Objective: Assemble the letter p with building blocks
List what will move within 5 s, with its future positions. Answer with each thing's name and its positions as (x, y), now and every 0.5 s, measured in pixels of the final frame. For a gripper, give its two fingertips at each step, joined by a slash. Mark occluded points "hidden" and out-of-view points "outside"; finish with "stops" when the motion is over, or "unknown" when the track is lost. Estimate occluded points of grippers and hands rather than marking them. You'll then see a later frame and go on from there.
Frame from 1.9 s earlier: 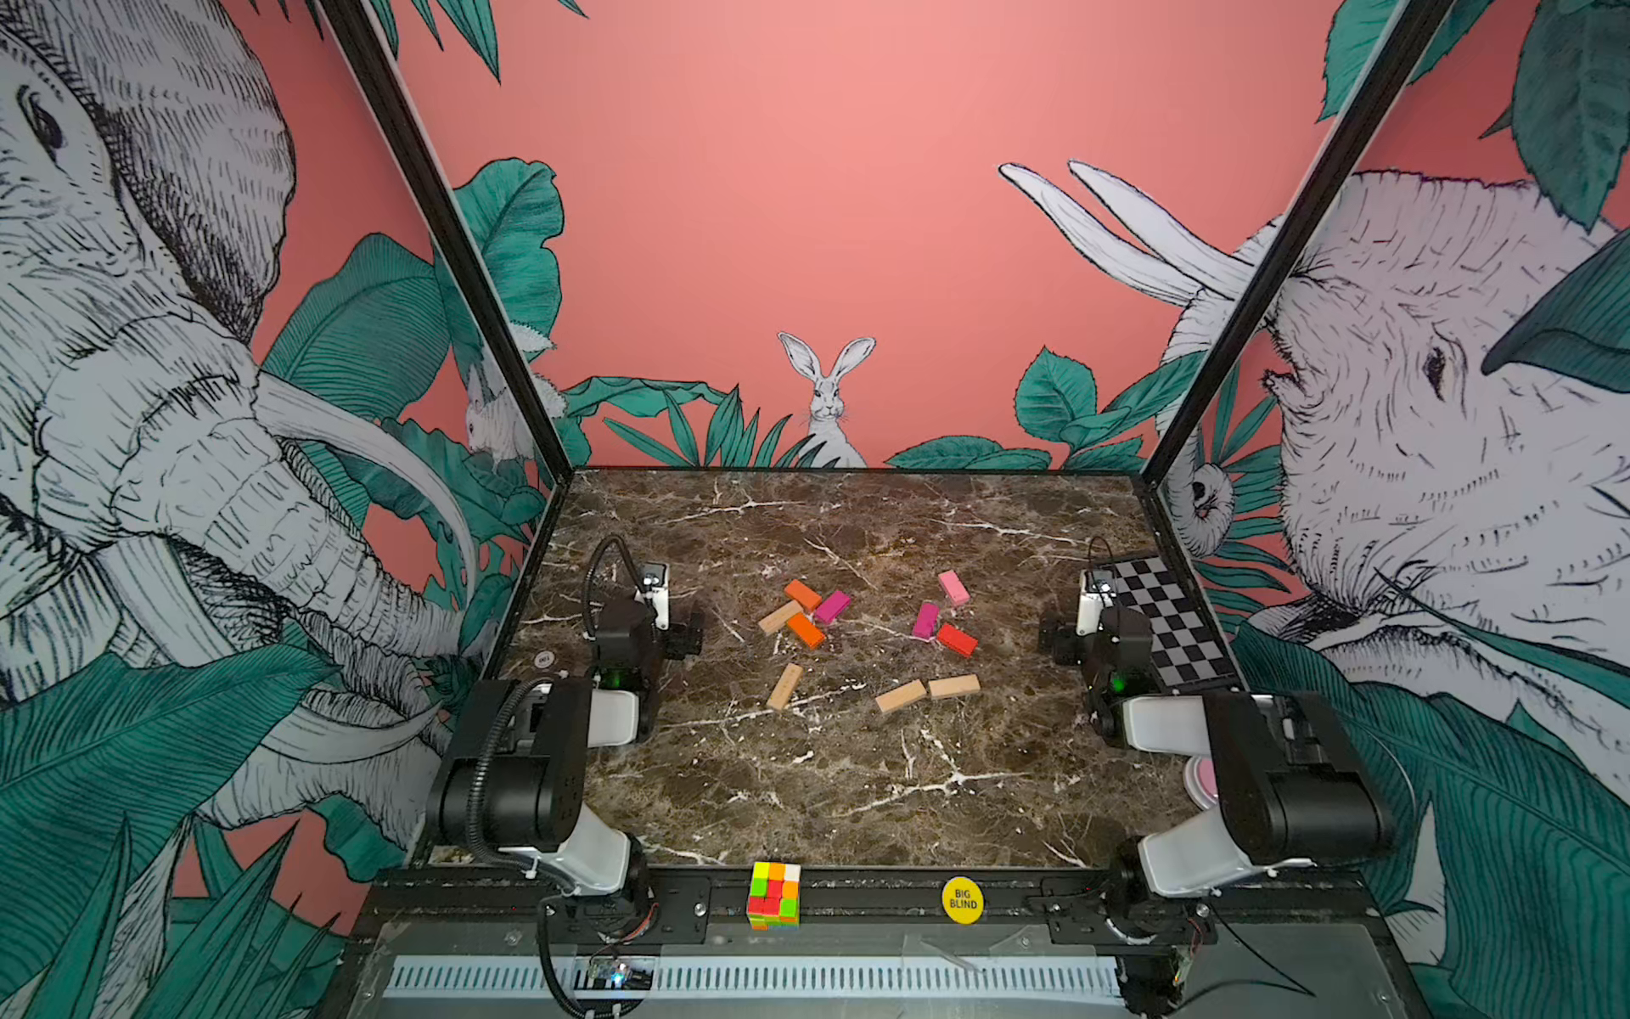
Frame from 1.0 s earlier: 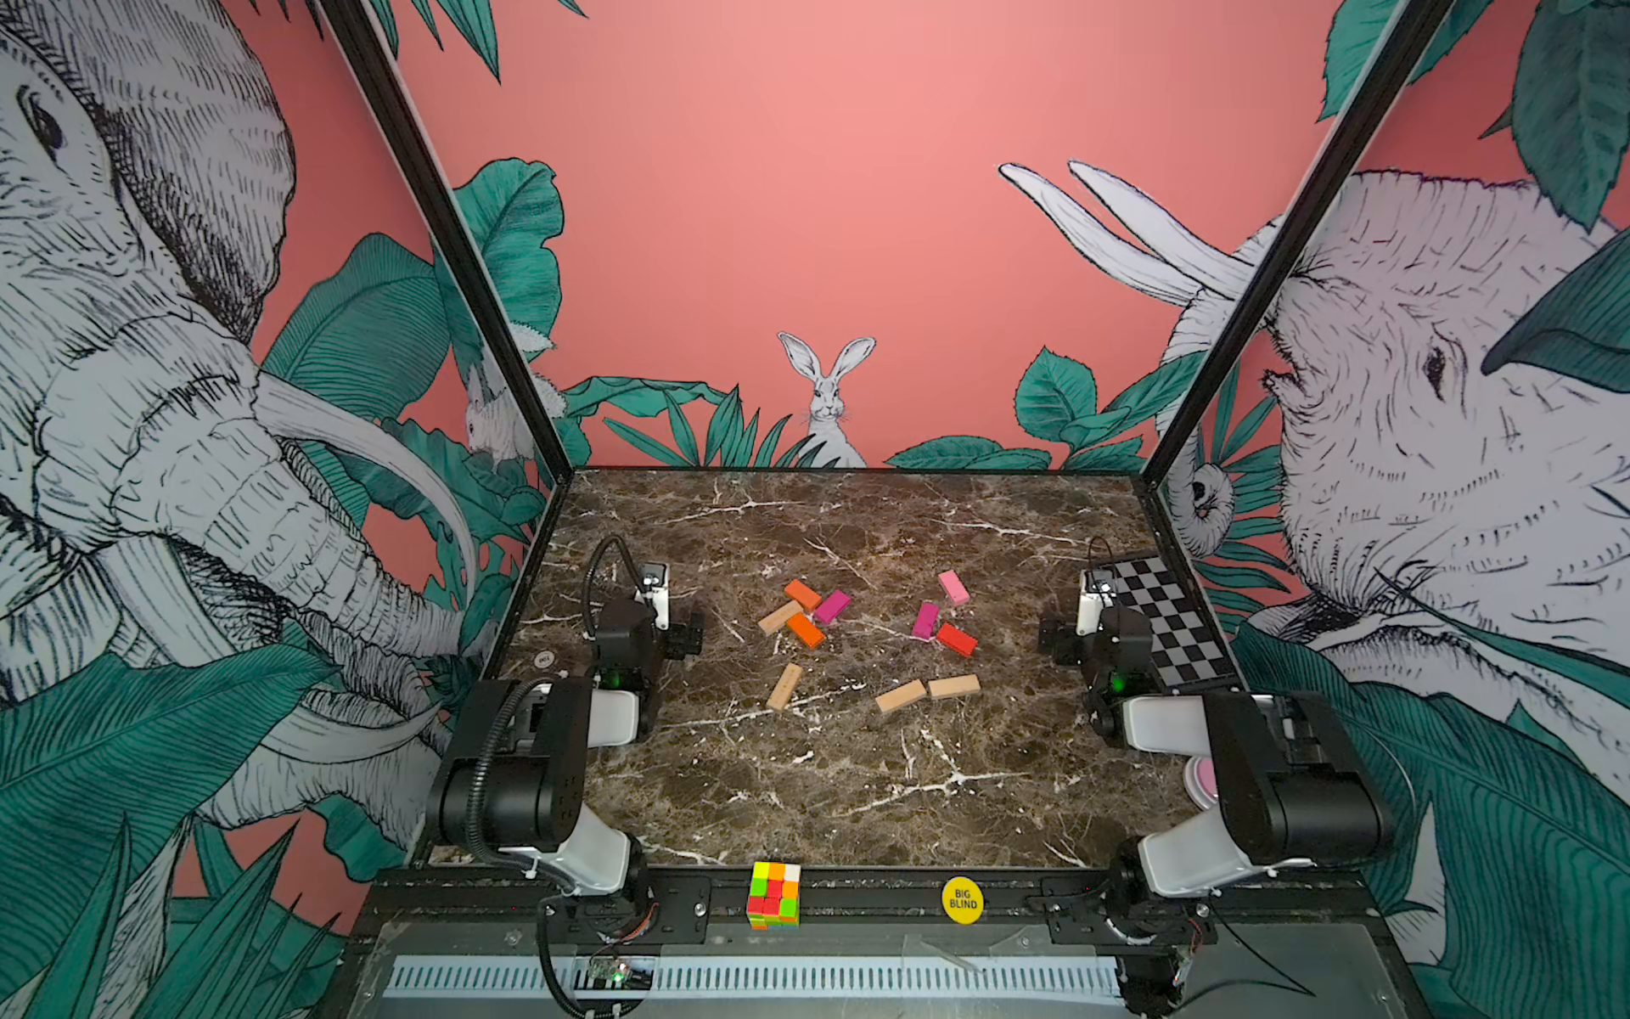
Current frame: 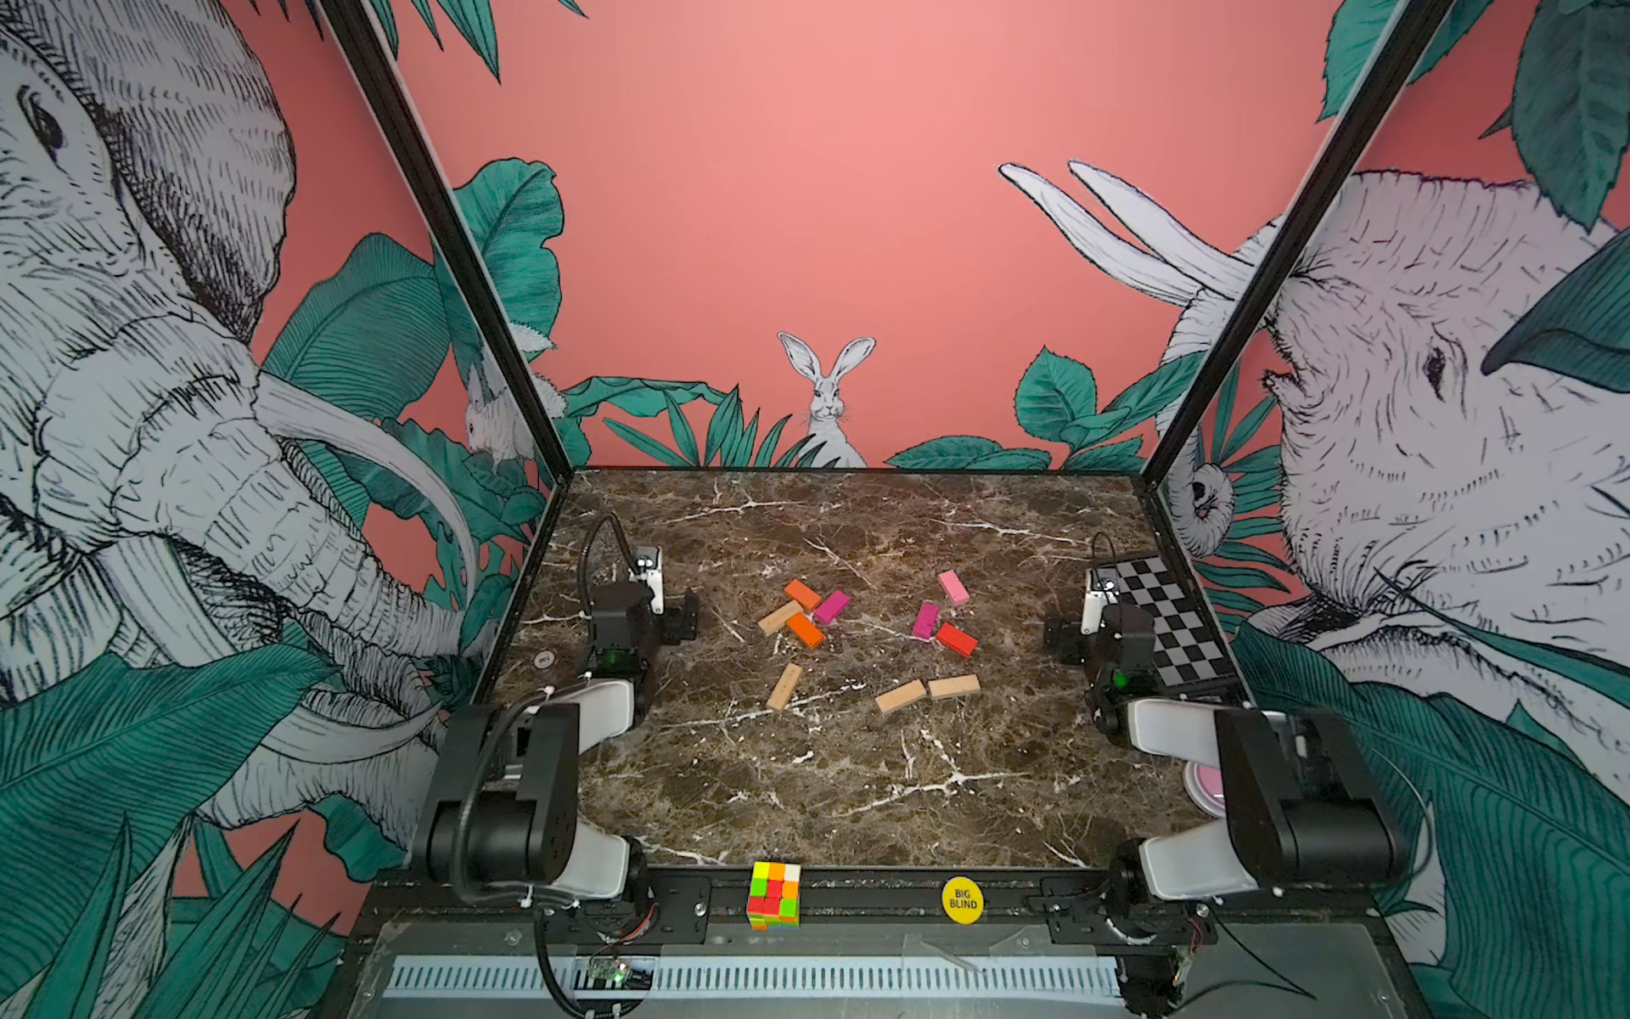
orange block: (802, 594) (802, 594) (802, 594) (802, 594) (802, 594) hidden hidden hidden (800, 591) hidden (751, 568)
left gripper: (693, 627)/(693, 601) (682, 601)/(672, 576) (740, 588)/(740, 565) (761, 585)/(786, 576) (771, 581)/(809, 590) (780, 583)/(815, 597) (786, 583)/(819, 600) (787, 583)/(820, 601) (787, 582)/(817, 598) (764, 558)/(797, 568) (733, 566)/(772, 568)
right gripper: (1049, 647)/(1049, 622) (1083, 602)/(1094, 577) (1093, 597)/(1106, 572) (1082, 616)/(1094, 589) (1072, 628)/(1084, 600) (1068, 629)/(1081, 601) (1066, 629)/(1078, 601) (1065, 631)/(1077, 603) (1065, 632)/(1077, 604) (1050, 632)/(1060, 604) (1024, 639)/(1026, 611)

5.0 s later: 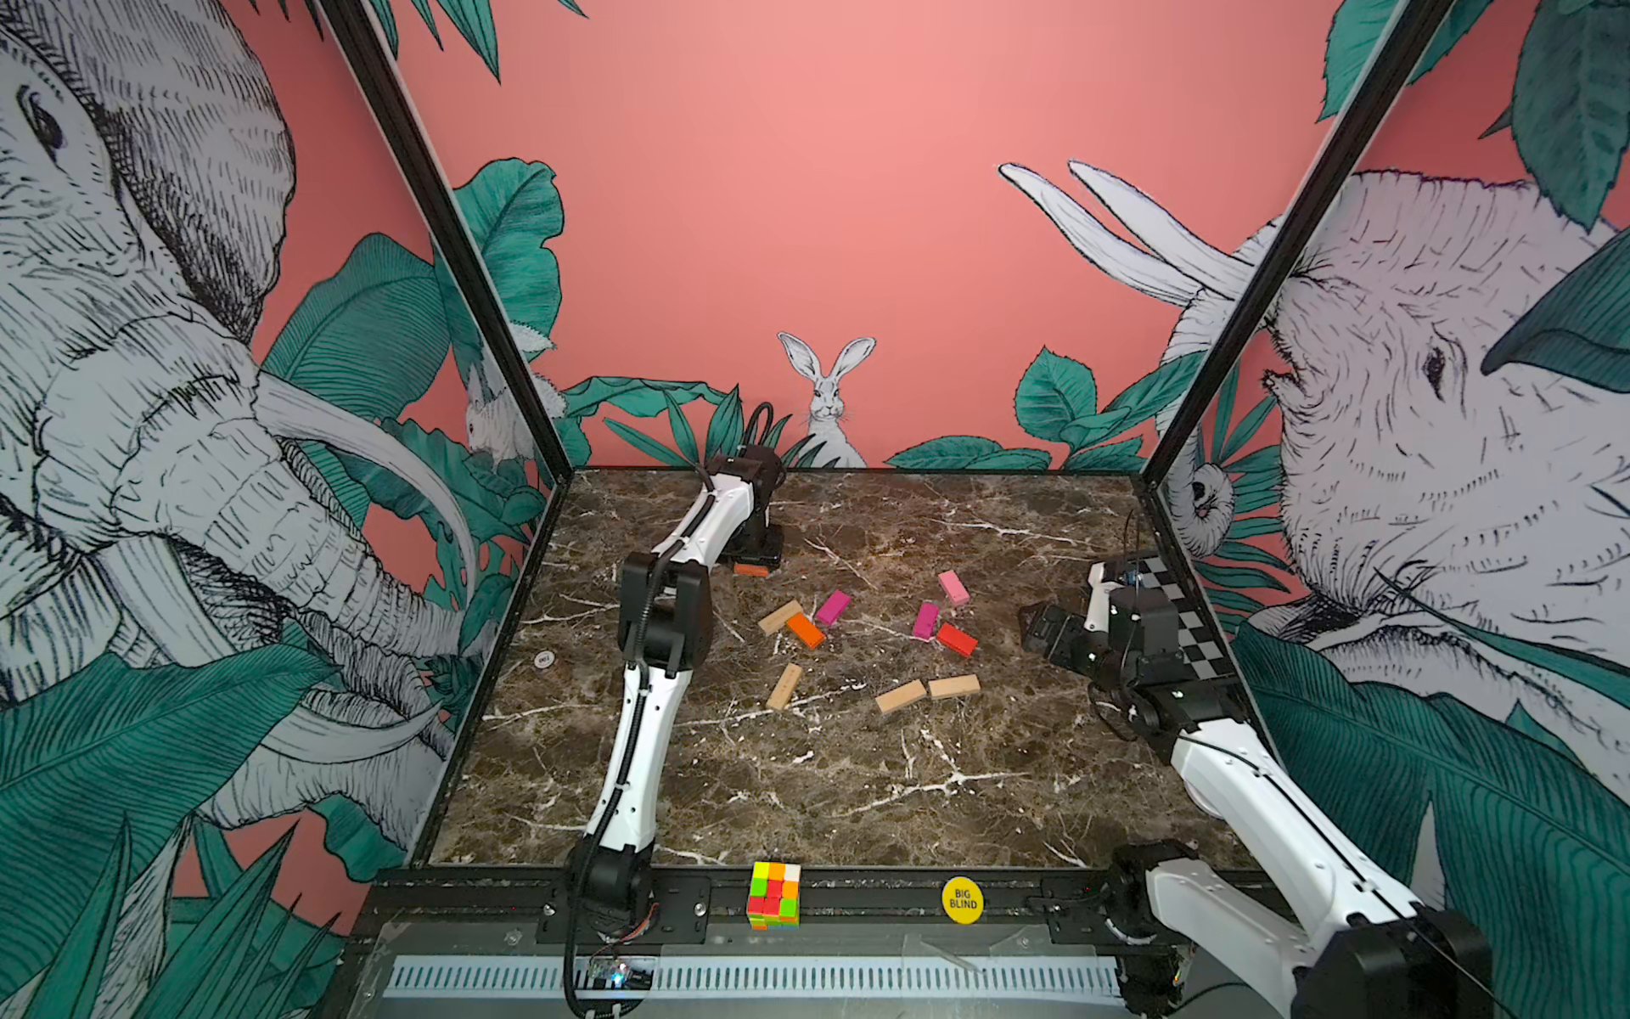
left gripper: (733, 566)/(772, 568) (736, 566)/(774, 568) (733, 568)/(772, 571) (731, 568)/(777, 571) (738, 552)/(782, 556) (776, 559)/(817, 566) (810, 585)/(847, 594) (819, 598)/(855, 608) stops
right gripper: (1024, 639)/(1026, 611) (1016, 642)/(1019, 614) (1014, 645)/(1016, 616) (1014, 645)/(1016, 616) (1015, 645)/(1018, 616) (1021, 649)/(1023, 621) (1022, 655)/(1025, 627) (1021, 657)/(1024, 629) (1017, 669)/(1018, 641) stops

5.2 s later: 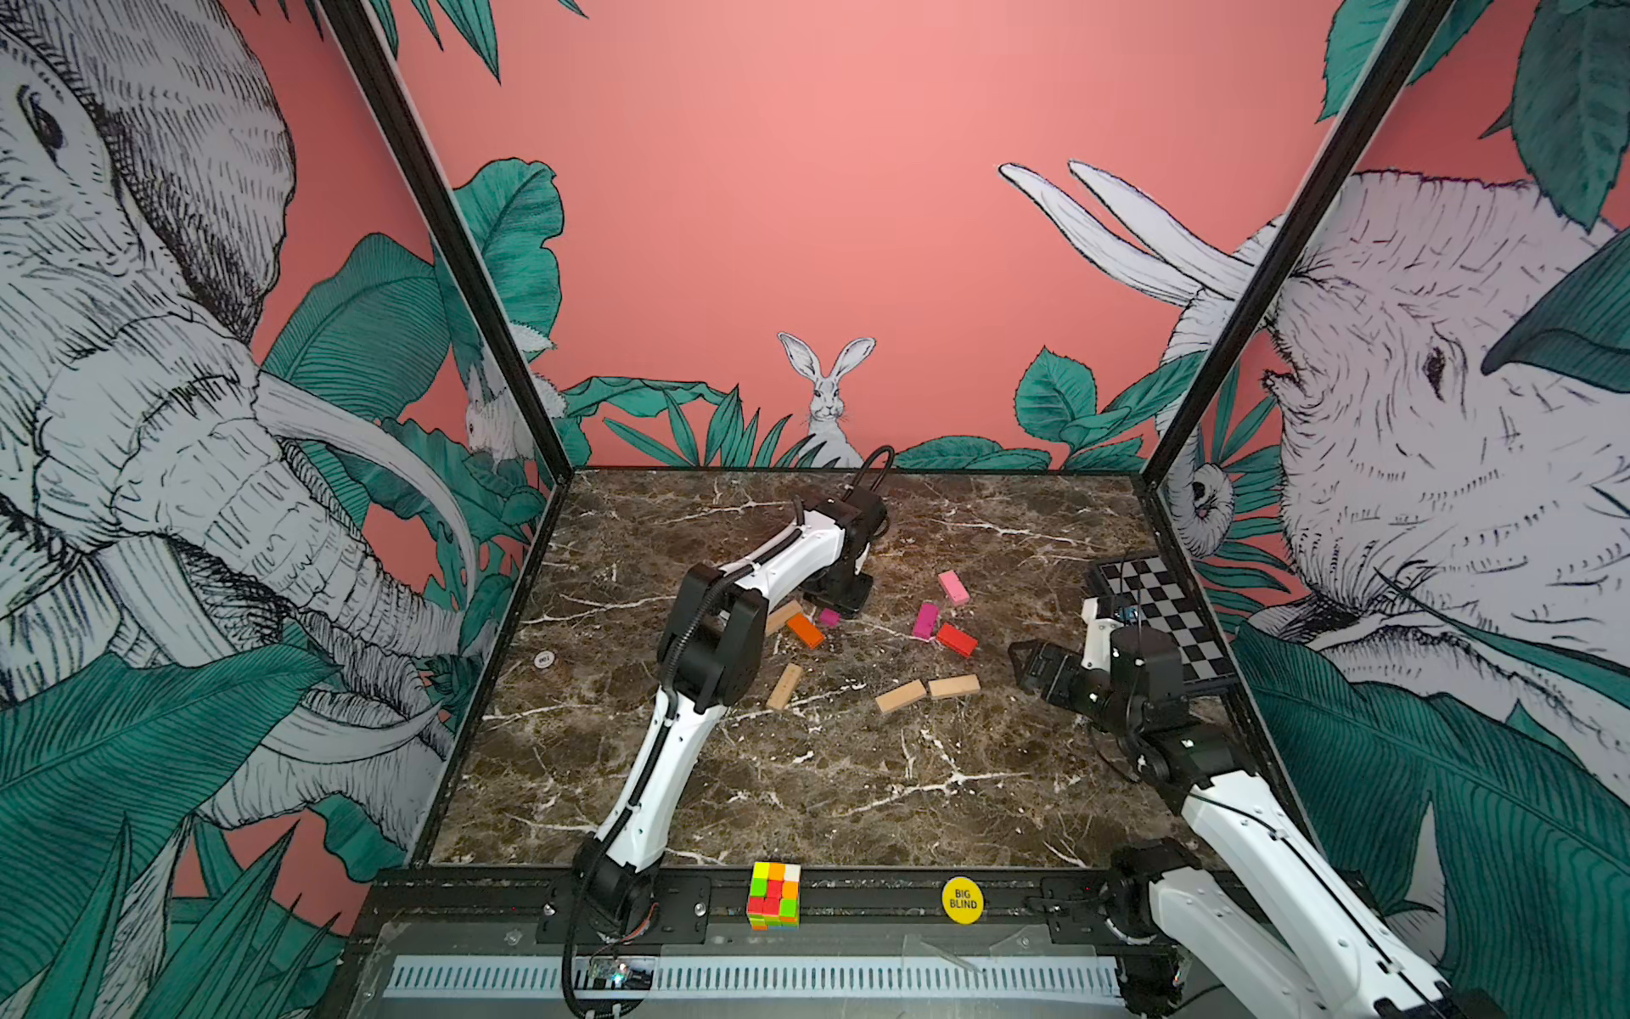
magenta block: (830, 611) (830, 611) (819, 590) (794, 575) (786, 586) stops
left gripper: (823, 604)/(846, 614) (822, 603)/(845, 613) (812, 583)/(835, 590) (786, 570)/(809, 575) (778, 581)/(801, 586) stops

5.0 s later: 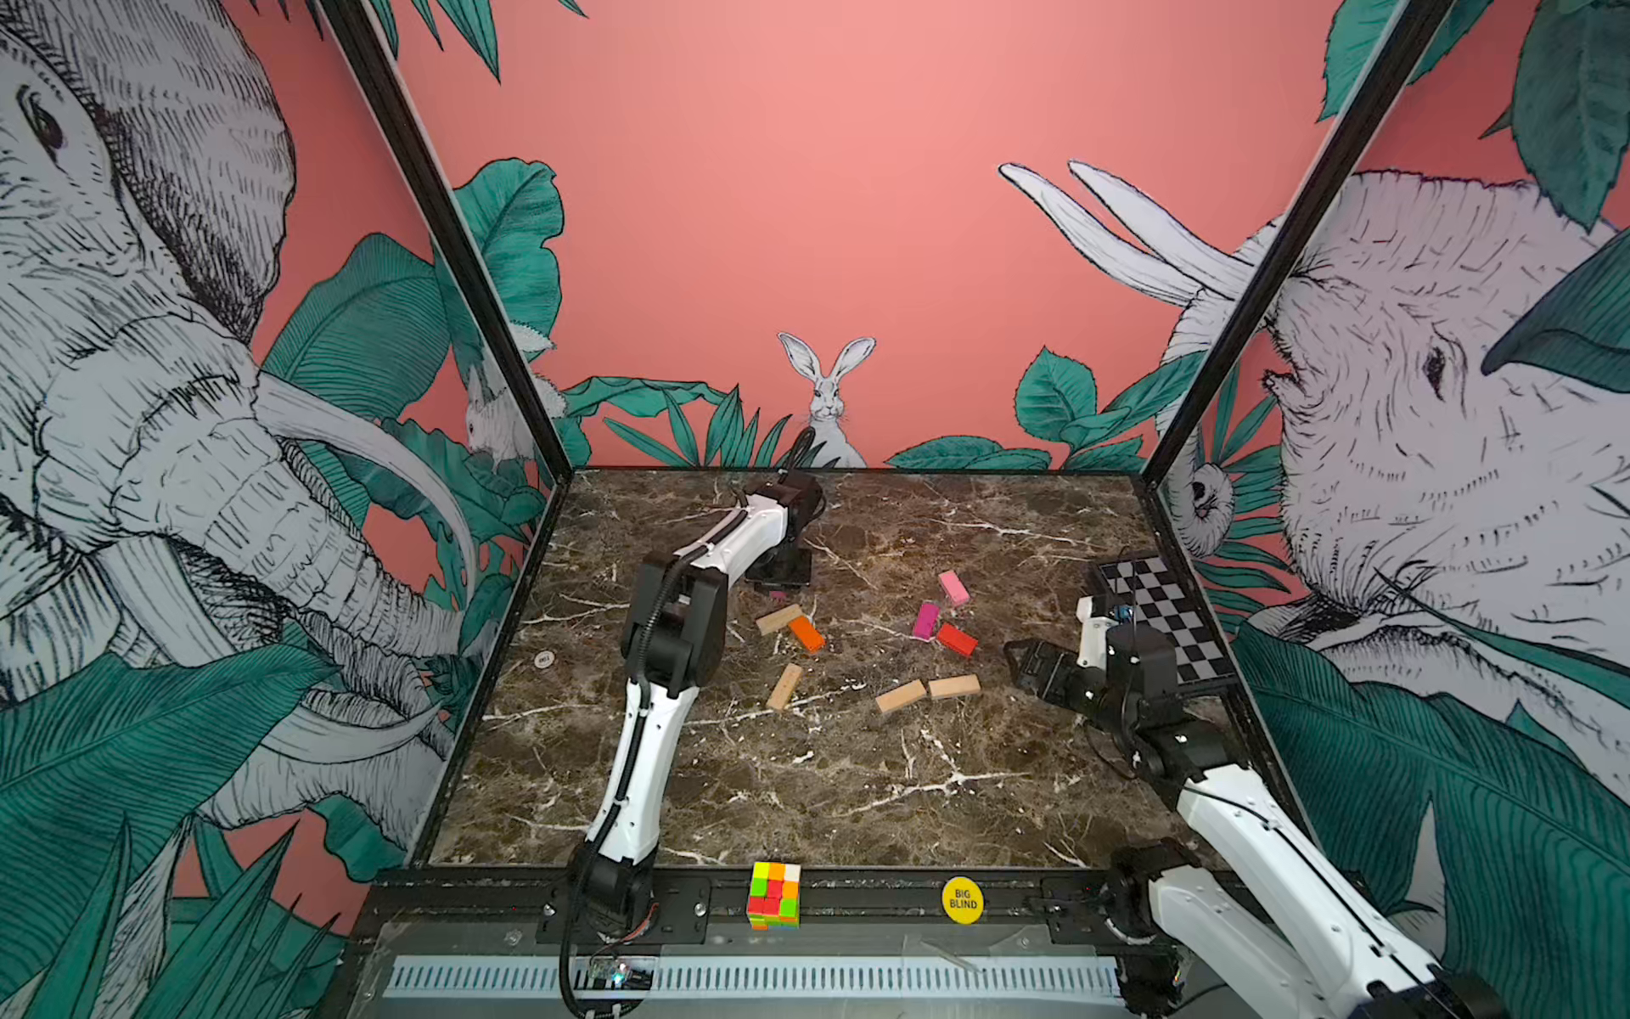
left gripper: (767, 581)/(790, 586) (767, 581)/(790, 586) (762, 581)/(790, 586) (758, 579)/(790, 584) (755, 582)/(789, 587) (751, 593)/(788, 596) (746, 603)/(787, 606) (750, 615)/(793, 615) (777, 635)/(821, 632) (800, 652)/(843, 645) (800, 652)/(843, 645)

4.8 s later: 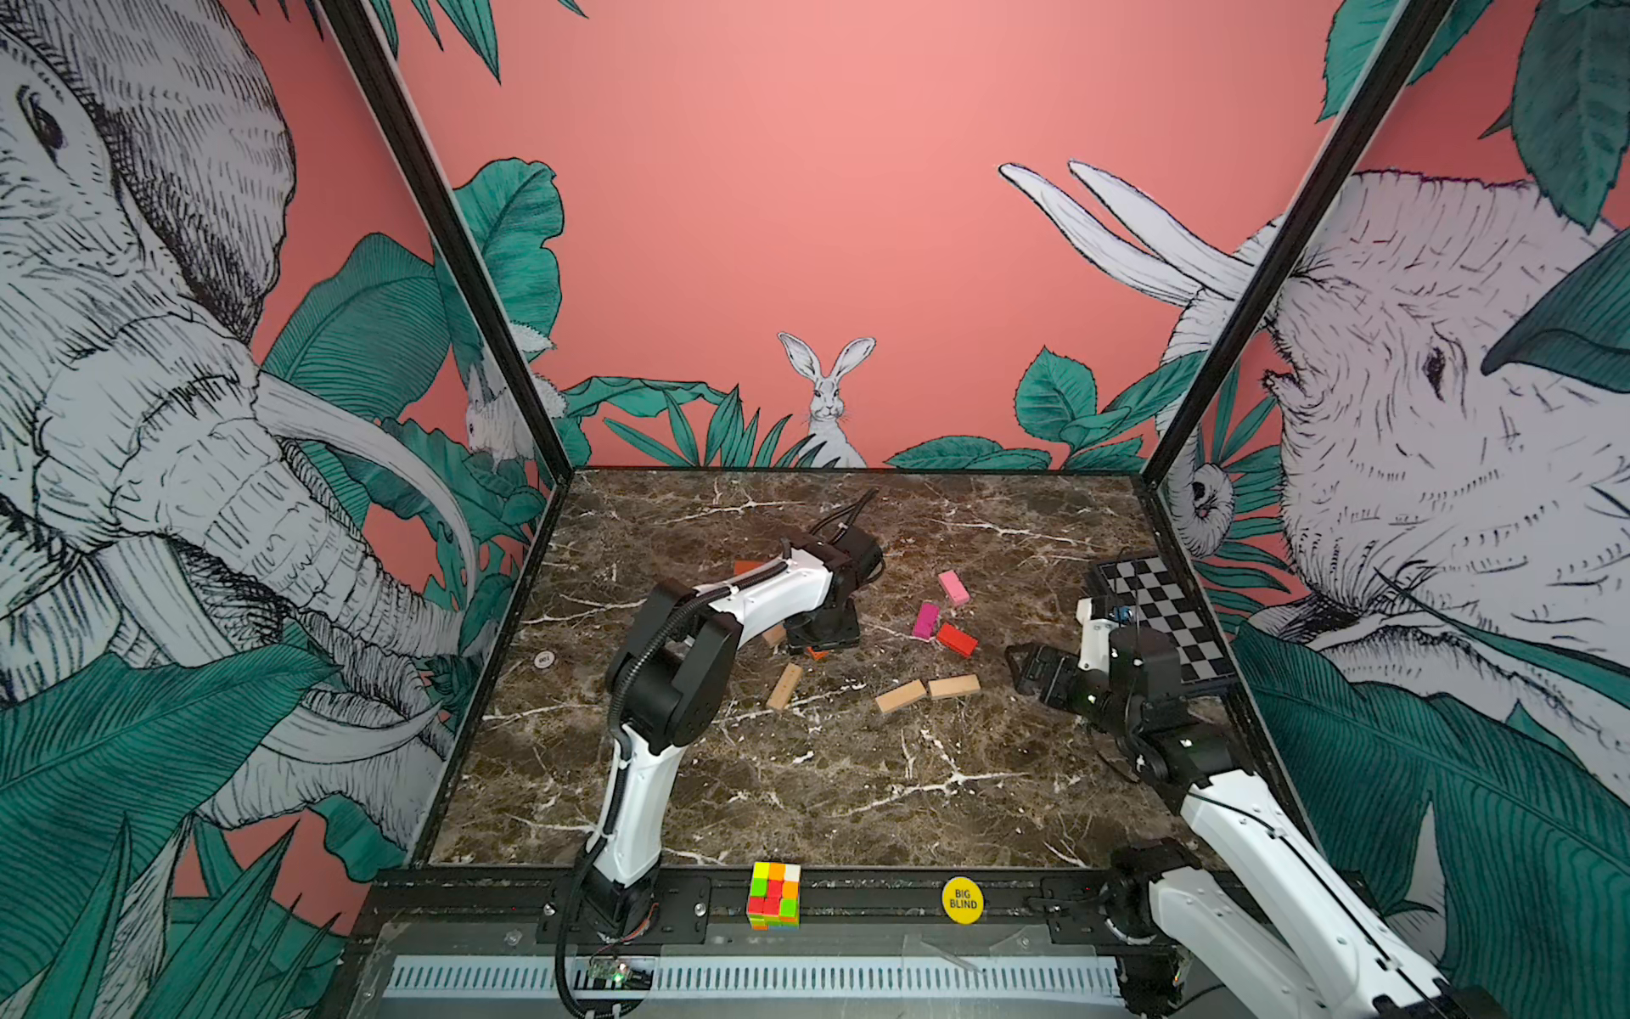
left gripper: (800, 652)/(843, 645) (800, 652)/(843, 645) (797, 632)/(835, 639) (767, 619)/(797, 639) (764, 624)/(790, 642) (764, 626)/(788, 643) (764, 628)/(786, 644) (751, 627)/(772, 640) (719, 623)/(742, 629) (717, 611)/(740, 614) (722, 605)/(745, 607)
right gripper: (1011, 675)/(1009, 647) (1011, 675)/(1009, 647) (1011, 675)/(1009, 647) (1011, 678)/(1009, 650) (1009, 678)/(1006, 650) (992, 687)/(984, 658) (975, 697)/(963, 667) (954, 698)/(938, 667) (925, 685)/(908, 652) (913, 679)/(895, 646) (906, 676)/(888, 642)

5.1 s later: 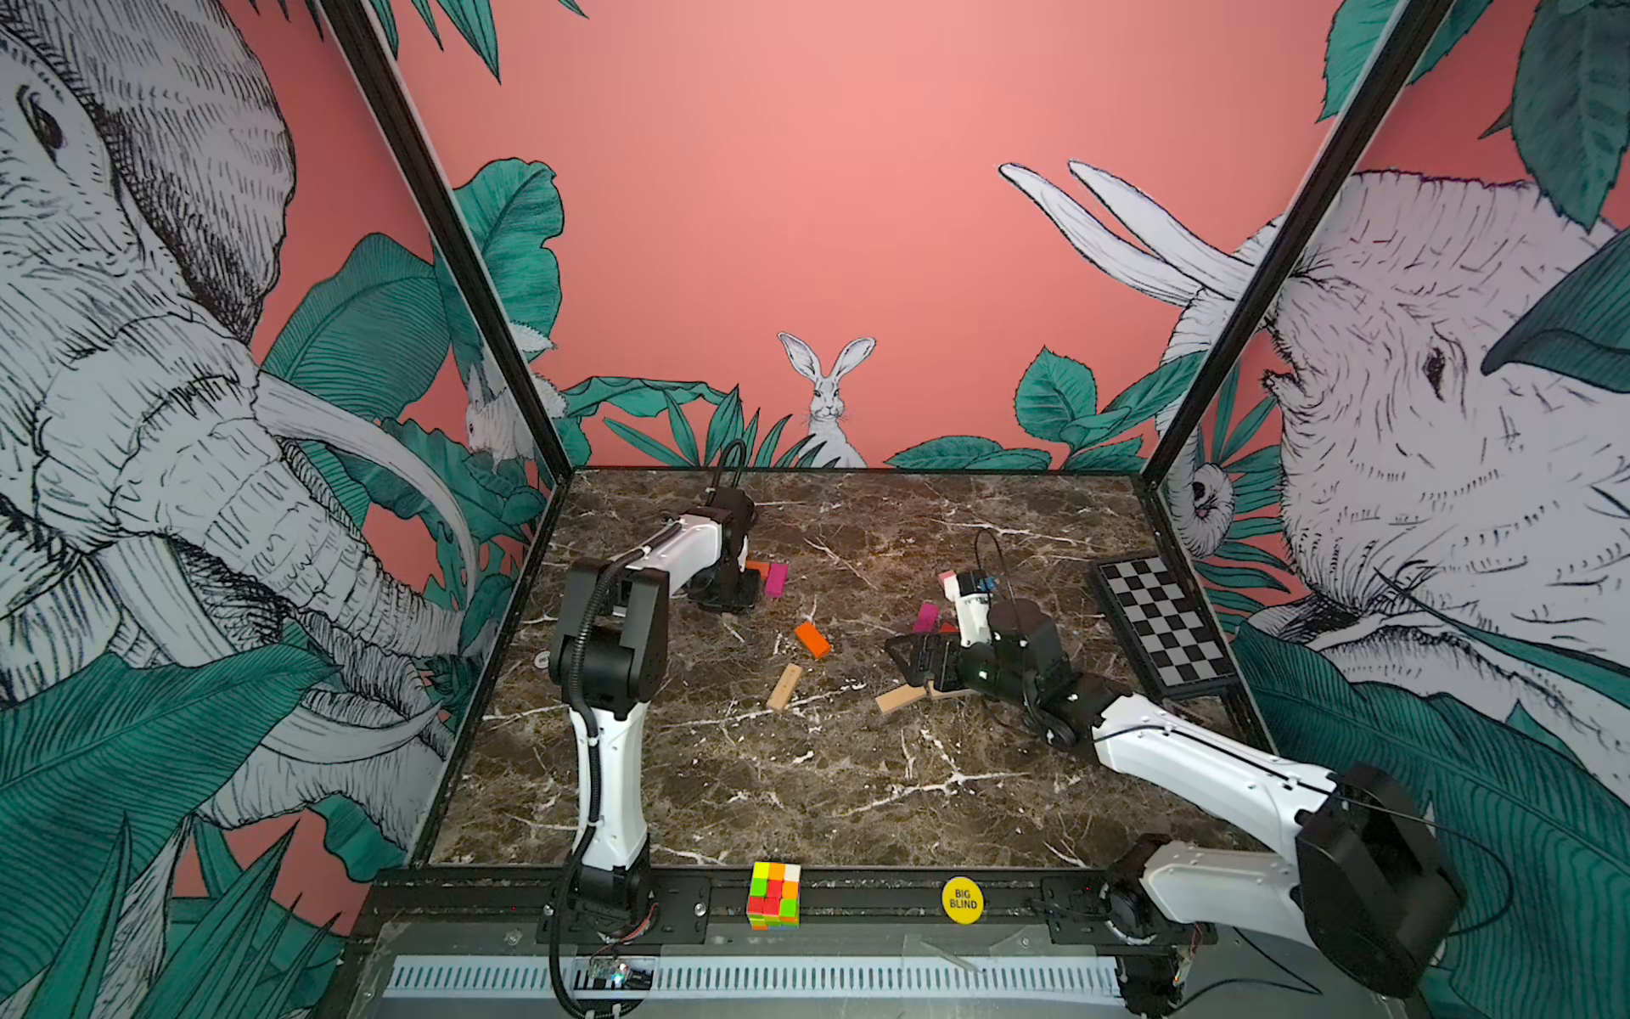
left gripper: (723, 604)/(746, 606) (723, 599)/(746, 601) (723, 599)/(746, 601) (723, 599)/(746, 601) (722, 599)/(747, 601) (717, 601)/(749, 603) (710, 604)/(747, 607) (707, 600)/(734, 586) (717, 625)/(724, 586) (720, 651)/(727, 613) (721, 660)/(728, 622)
right gripper: (904, 675)/(886, 642) (904, 675)/(884, 642) (904, 675)/(884, 642) (904, 675)/(884, 642) (904, 675)/(884, 642) (904, 675)/(884, 641) (900, 670)/(883, 637) (888, 656)/(876, 624) (861, 651)/(853, 621) (825, 659)/(813, 631) (811, 661)/(798, 633)

